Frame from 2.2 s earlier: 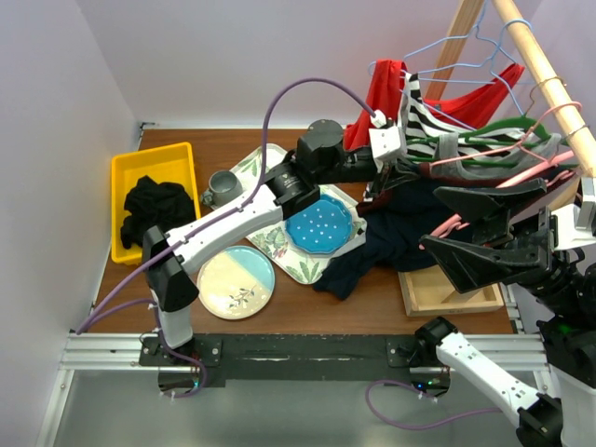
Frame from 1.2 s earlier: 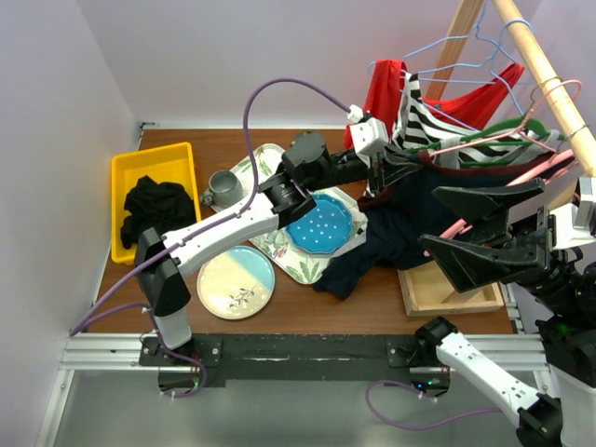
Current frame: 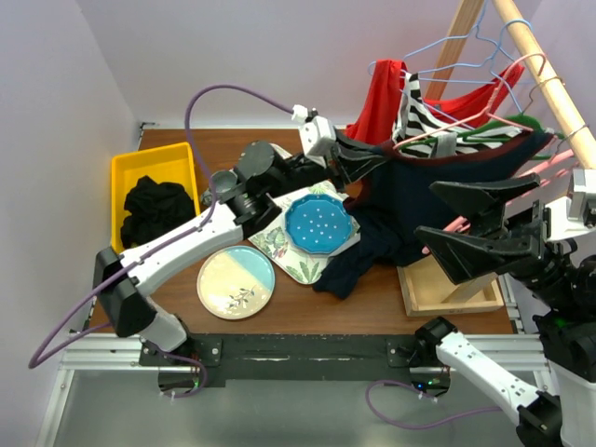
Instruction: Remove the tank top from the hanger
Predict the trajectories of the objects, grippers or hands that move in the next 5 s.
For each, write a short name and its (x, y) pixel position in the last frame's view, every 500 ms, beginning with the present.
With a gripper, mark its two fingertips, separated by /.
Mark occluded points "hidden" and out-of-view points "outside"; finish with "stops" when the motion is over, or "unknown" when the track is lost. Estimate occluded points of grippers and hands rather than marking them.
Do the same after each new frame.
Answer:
navy tank top with maroon trim: (417, 203) (391, 224) (373, 238) (369, 242) (363, 242) (357, 241) (347, 237) (333, 233) (319, 233) (311, 235) (318, 240)
pink wire hanger: (469, 136) (417, 165) (385, 184) (383, 188) (381, 190) (379, 189) (377, 189) (372, 187) (362, 177) (358, 166) (365, 154)
grey tank top: (436, 194) (435, 201) (434, 205) (434, 207) (434, 207) (434, 207) (433, 208) (432, 209) stops
robot's left gripper: (388, 151)/(388, 153) (331, 180)/(331, 181) (313, 196)/(314, 197) (310, 204)/(311, 205) (276, 188)/(291, 216) (287, 212)/(301, 236) (296, 219)/(296, 219) (251, 198)/(251, 198) (216, 192)/(216, 192) (216, 194)/(216, 194) (233, 204)/(233, 204)
robot's right gripper: (415, 218)/(430, 179) (409, 167)/(431, 149) (394, 145)/(415, 137) (383, 143)/(384, 143) (388, 143)/(389, 143) (384, 143)/(385, 142) (386, 145)/(387, 144) (390, 150)/(392, 149) (391, 146)/(392, 146) (389, 137)/(390, 137) (399, 133)/(399, 133)

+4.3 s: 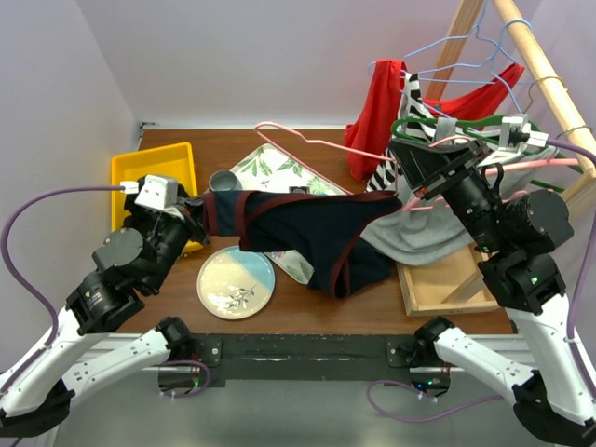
navy tank top with maroon trim: (309, 233) (316, 238) (322, 244) (328, 249) (334, 251) (335, 254) (316, 264) (273, 230) (179, 215) (181, 232) (179, 227)
pink wire hanger: (356, 170) (363, 158) (370, 146) (372, 140) (371, 135) (364, 138) (366, 168) (370, 181) (377, 185) (381, 193) (386, 203)
grey tank top: (428, 209) (428, 209) (428, 209) (428, 209) (427, 208) (422, 207) (419, 209) (417, 211) stops
robot's left gripper: (214, 194)/(214, 194) (230, 203)/(230, 203) (240, 208)/(240, 208) (247, 217)/(247, 218) (265, 229)/(265, 229) (265, 229)/(265, 229) (258, 229)/(259, 229) (196, 135)/(196, 135) (94, 34)/(95, 34) (149, 175)/(150, 175) (130, 211)/(151, 193)
robot's right gripper: (392, 138)/(393, 138) (395, 135)/(395, 135) (412, 131)/(412, 131) (419, 129)/(419, 129) (421, 114)/(421, 114) (415, 110)/(415, 110) (396, 132)/(397, 132) (403, 139)/(403, 139) (408, 144)/(409, 143) (409, 155)/(410, 154) (416, 167)/(417, 166)

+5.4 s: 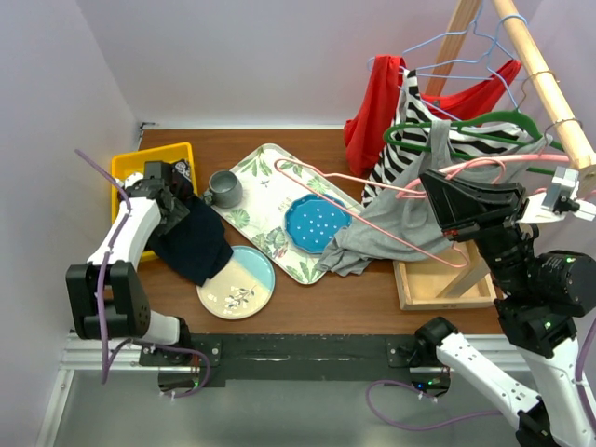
navy tank top with maroon trim: (180, 228) (170, 214) (160, 200) (167, 195) (168, 196) (168, 195) (168, 194) (168, 194) (163, 201) (160, 206) (158, 205)
pink wire hanger: (391, 205) (393, 205) (395, 205) (393, 205) (388, 205) (380, 202) (372, 197) (364, 192) (370, 198) (374, 207) (369, 219)
robot's left gripper: (155, 240)/(176, 223) (167, 232)/(167, 232) (120, 168)/(120, 168) (162, 208)/(163, 206) (143, 161)/(162, 147) (161, 129)/(186, 127) (173, 132)/(194, 132) (177, 126)/(177, 126) (148, 160)/(148, 160) (152, 203)/(169, 196) (146, 152)/(176, 146)
robot's right gripper: (420, 168)/(421, 167) (427, 169)/(428, 168) (425, 169)/(426, 169) (421, 170)/(422, 169) (410, 169)/(411, 168) (397, 167)/(398, 166) (376, 156)/(377, 156) (374, 153)/(375, 152) (385, 158)/(385, 158) (393, 168)/(394, 167) (368, 177)/(369, 176)

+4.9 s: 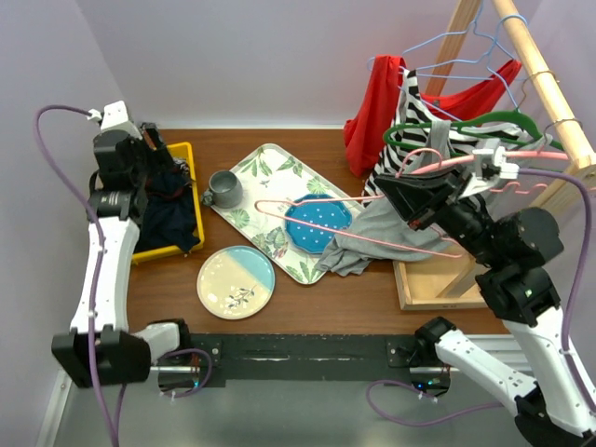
pink wire hanger: (372, 218) (356, 222) (348, 214) (347, 208) (342, 181) (385, 184) (441, 162) (485, 152) (499, 157) (501, 160) (501, 166)
robot's left gripper: (136, 159)/(166, 150) (241, 182)/(253, 204) (251, 205)/(256, 231) (263, 226)/(263, 226) (270, 215)/(271, 215) (304, 210)/(304, 210) (354, 184)/(354, 185) (397, 173)/(397, 173) (411, 172)/(412, 179) (367, 123)/(376, 148) (396, 110)/(401, 134)
robot's right gripper: (375, 175)/(376, 174) (347, 185)/(347, 184) (339, 181)/(340, 180) (339, 176)/(340, 175) (356, 163)/(383, 141) (412, 150)/(438, 116) (419, 146)/(443, 112) (420, 147)/(443, 112) (418, 151)/(441, 118) (417, 154)/(442, 122) (417, 158)/(443, 125)

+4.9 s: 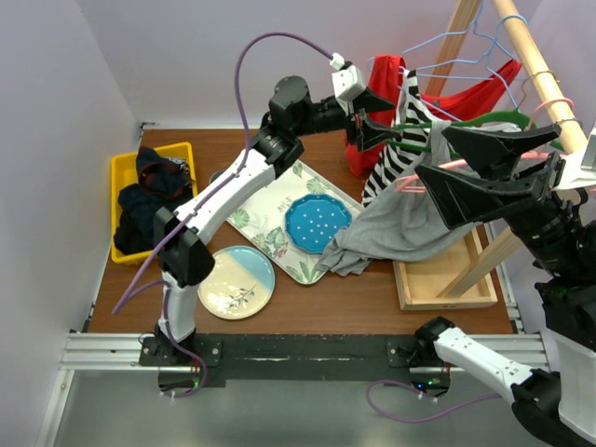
green plastic hanger: (479, 138) (482, 138) (486, 134) (489, 116) (492, 94) (451, 89) (405, 122) (370, 154) (362, 161) (354, 168) (348, 168)
grey tank top: (415, 212) (415, 212) (415, 211) (415, 203) (415, 192) (404, 180) (388, 198) (372, 215) (368, 217) (365, 220) (361, 220)
robot's left gripper: (393, 106)/(399, 131) (406, 130)/(408, 141) (420, 149)/(420, 149) (420, 141)/(420, 141) (417, 126)/(417, 127) (379, 121)/(379, 121) (339, 163)/(339, 163) (306, 185)/(306, 186) (299, 200)/(299, 201) (290, 195)/(299, 214) (260, 179)/(276, 195)
robot's right gripper: (417, 157)/(443, 124) (416, 161)/(444, 127) (416, 159)/(444, 127) (418, 161)/(447, 128) (427, 165)/(455, 130) (430, 168)/(457, 133) (406, 159)/(434, 133) (362, 121)/(387, 112) (360, 111)/(368, 108) (361, 117)/(361, 117) (366, 106)/(366, 106)

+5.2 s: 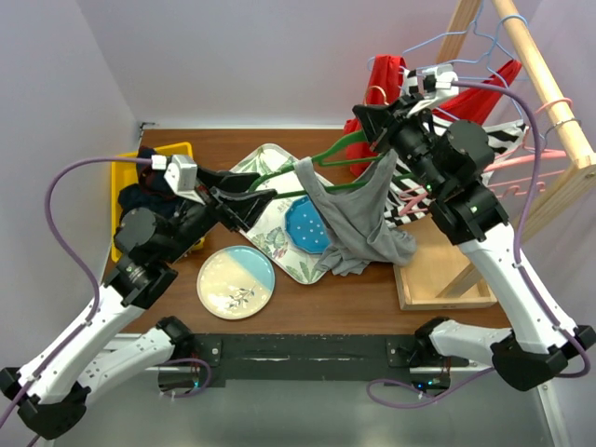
pink wire hanger: (501, 168) (501, 168) (502, 167) (505, 166) (505, 166) (505, 166) (505, 166) (508, 168) (513, 172) (509, 168) (505, 166)
green plastic hanger: (346, 165) (343, 163) (338, 163) (328, 164) (329, 165) (332, 171) (342, 176) (350, 176) (350, 172) (342, 168) (331, 168)
grey tank top: (359, 219) (356, 218) (354, 218) (350, 220) (350, 220) (349, 223) (343, 219) (338, 218) (337, 221) (347, 233) (355, 236)
robot's left gripper: (261, 175)/(276, 189) (289, 174)/(303, 185) (257, 168)/(276, 178) (259, 173)/(276, 183) (268, 175)/(285, 179) (289, 172)/(295, 174) (262, 169)/(262, 169) (237, 164)/(237, 164) (233, 175)/(233, 175) (251, 208)/(259, 211) (291, 212)/(304, 240)
robot's right gripper: (358, 107)/(358, 107) (353, 107)/(353, 107) (350, 104)/(350, 104) (335, 109)/(335, 109) (340, 110)/(340, 110) (339, 119)/(339, 119) (355, 125)/(355, 125) (377, 126)/(377, 126) (377, 118)/(377, 118) (368, 110)/(368, 110) (358, 111)/(358, 111)

